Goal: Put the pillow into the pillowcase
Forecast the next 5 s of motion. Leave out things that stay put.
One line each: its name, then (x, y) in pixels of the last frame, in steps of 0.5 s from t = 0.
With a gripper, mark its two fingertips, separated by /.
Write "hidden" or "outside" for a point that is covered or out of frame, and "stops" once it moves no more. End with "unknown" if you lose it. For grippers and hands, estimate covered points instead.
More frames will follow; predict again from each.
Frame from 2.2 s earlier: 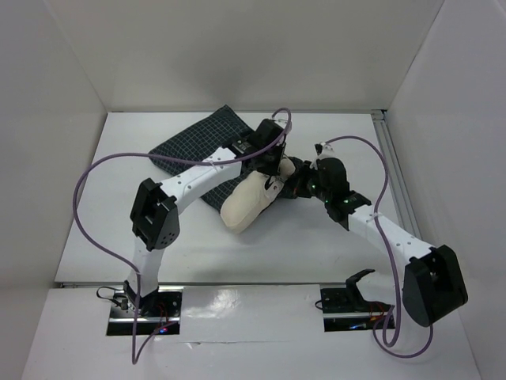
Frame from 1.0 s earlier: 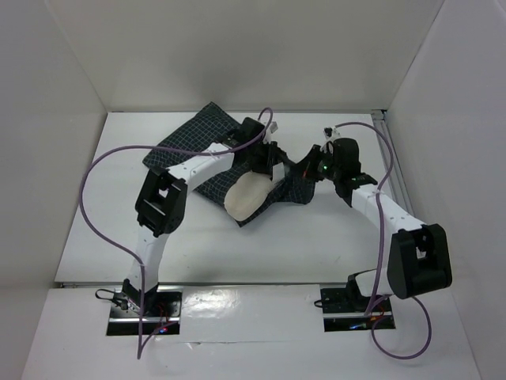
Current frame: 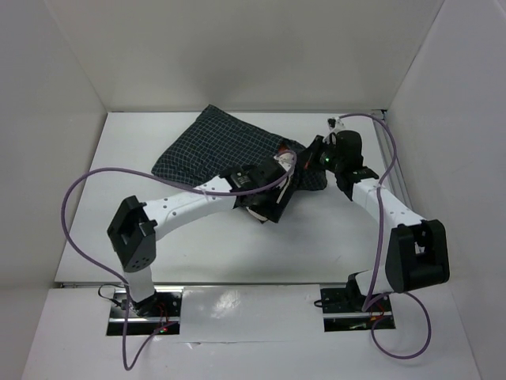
cream pillow: (226, 161) (228, 156) (234, 146) (233, 144) (232, 144) (230, 143) (229, 141) hidden (232, 142) (236, 145) hidden
dark checked pillowcase: (233, 158) (236, 154) (243, 146) (241, 145) (239, 143) (238, 142) (240, 142) (244, 140) (246, 145) (248, 148) (240, 147)
robot's left gripper: (258, 206)/(277, 217) (254, 200)/(258, 202) (257, 179)/(257, 179) (267, 174)/(267, 174) (269, 172)/(269, 172) (268, 170)/(268, 170) (274, 162)/(274, 162) (281, 168)/(281, 168) (259, 162)/(279, 161) (220, 162)/(239, 159) (170, 175)/(189, 166)
robot's right gripper: (295, 157)/(295, 157) (293, 156)/(293, 156) (292, 142)/(295, 143) (296, 175)/(312, 183) (288, 167)/(297, 172) (295, 170)/(295, 170) (285, 164)/(285, 164) (278, 161)/(278, 161) (281, 152)/(281, 152) (287, 163)/(287, 163) (268, 154)/(268, 154)

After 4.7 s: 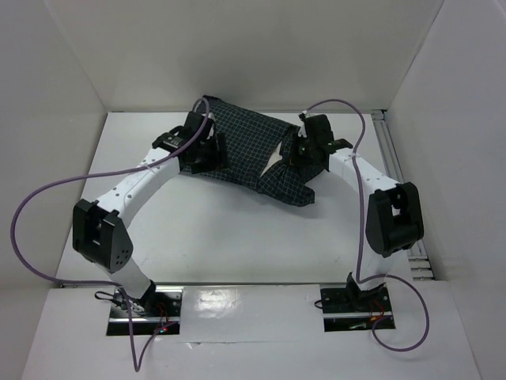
dark checked pillowcase: (248, 149) (240, 148) (241, 149) (242, 150) (243, 150) (244, 150) (243, 145) (241, 137) (242, 168) (246, 177) (254, 205)
robot's left gripper: (210, 170)/(229, 166) (158, 185)/(177, 173) (150, 186)/(165, 170) (156, 175)/(168, 159) (162, 169)/(173, 154) (171, 155)/(171, 155) (174, 155)/(174, 155) (150, 123)/(150, 123) (127, 105)/(127, 105) (141, 138)/(141, 138) (129, 135)/(129, 135)
robot's right gripper: (286, 162)/(286, 162) (261, 154)/(277, 154) (287, 148)/(314, 151) (296, 189)/(321, 193) (296, 197)/(321, 203) (287, 201)/(310, 207) (297, 193)/(297, 193) (338, 128)/(338, 128) (372, 118)/(372, 118) (357, 145)/(357, 145) (396, 142)/(396, 142)

